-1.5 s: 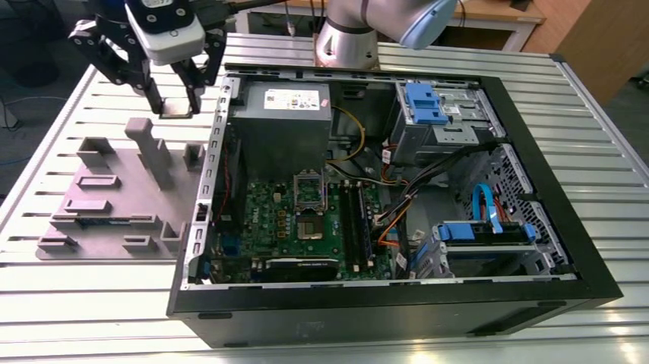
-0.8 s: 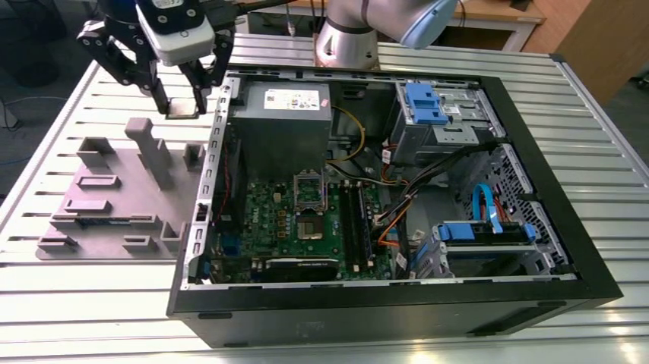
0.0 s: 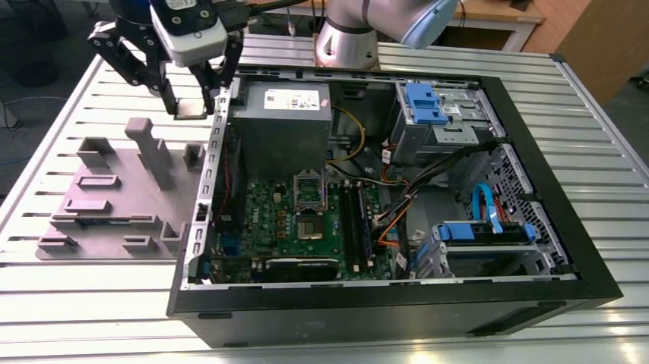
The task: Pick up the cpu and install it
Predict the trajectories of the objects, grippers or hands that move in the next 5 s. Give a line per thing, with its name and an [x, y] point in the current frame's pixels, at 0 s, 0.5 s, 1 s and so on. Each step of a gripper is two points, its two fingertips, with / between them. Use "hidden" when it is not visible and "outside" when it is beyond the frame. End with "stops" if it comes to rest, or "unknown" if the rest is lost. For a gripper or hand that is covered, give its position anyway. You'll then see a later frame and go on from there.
square silver CPU chip: [191, 108] [196, 109] [201, 109] [206, 109] [210, 109] [215, 109] [221, 110] [226, 110] [231, 111] [236, 112] [245, 114]
gripper: [212, 116]/[178, 116] [217, 116]/[184, 117] [221, 116]/[188, 117] [226, 116]/[193, 117] [231, 116]/[198, 117] [235, 116]/[203, 117] [240, 117]/[207, 117] [245, 117]/[212, 117] [249, 117]/[217, 118] [255, 118]/[223, 119] [263, 120]/[231, 121]

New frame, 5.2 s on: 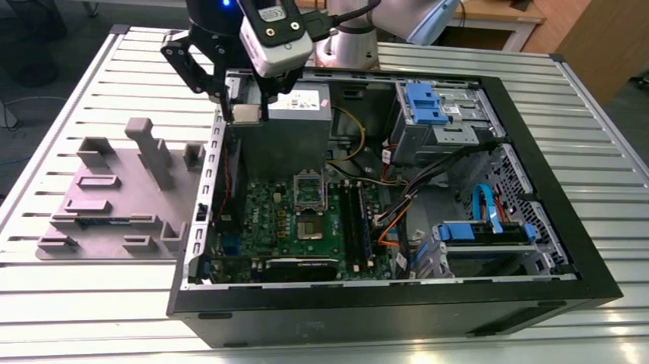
square silver CPU chip: [246, 114] [255, 118] [262, 121] [269, 124] [276, 129] [281, 133] [281, 134] [282, 136] [284, 140] [285, 144] [287, 151]
gripper: [266, 121]/[234, 122] [275, 123]/[243, 124] [282, 127]/[250, 127] [289, 130]/[257, 131] [295, 135]/[263, 136] [299, 139]/[267, 140] [300, 139]/[268, 140] [301, 141]/[270, 142] [303, 145]/[272, 146] [303, 149]/[272, 150] [305, 157]/[275, 158]

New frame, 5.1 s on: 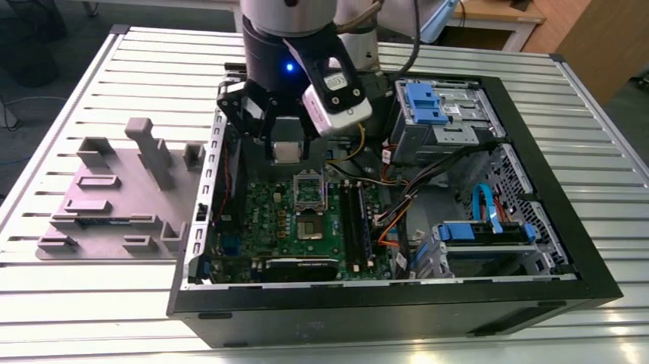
square silver CPU chip: [287, 153] [293, 160] [297, 166] [297, 169] [301, 174] [304, 179] [306, 185] [309, 190] [311, 196] [314, 201] [316, 205]
gripper: [306, 159]/[276, 160] [312, 167]/[282, 168] [315, 171]/[285, 172] [315, 175]/[286, 176] [318, 179]/[289, 180] [322, 184]/[293, 185] [324, 190]/[295, 191] [326, 195]/[298, 196] [329, 201]/[301, 201] [332, 205]/[305, 206] [334, 210]/[307, 210]

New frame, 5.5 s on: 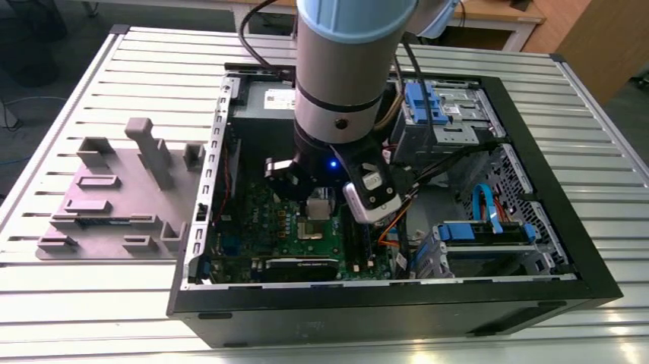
square silver CPU chip: [318, 209] [318, 212] [318, 216] [318, 217] [318, 218] [316, 218] [315, 220] [314, 220] [312, 222] stops
gripper: [336, 214]/[309, 214] [337, 217]/[310, 218] [336, 221]/[310, 221] [336, 222]/[310, 223] [336, 222]/[310, 223] [334, 223]/[308, 223] [333, 224]/[307, 224] [332, 225]/[306, 226] [330, 226]/[305, 227] stops

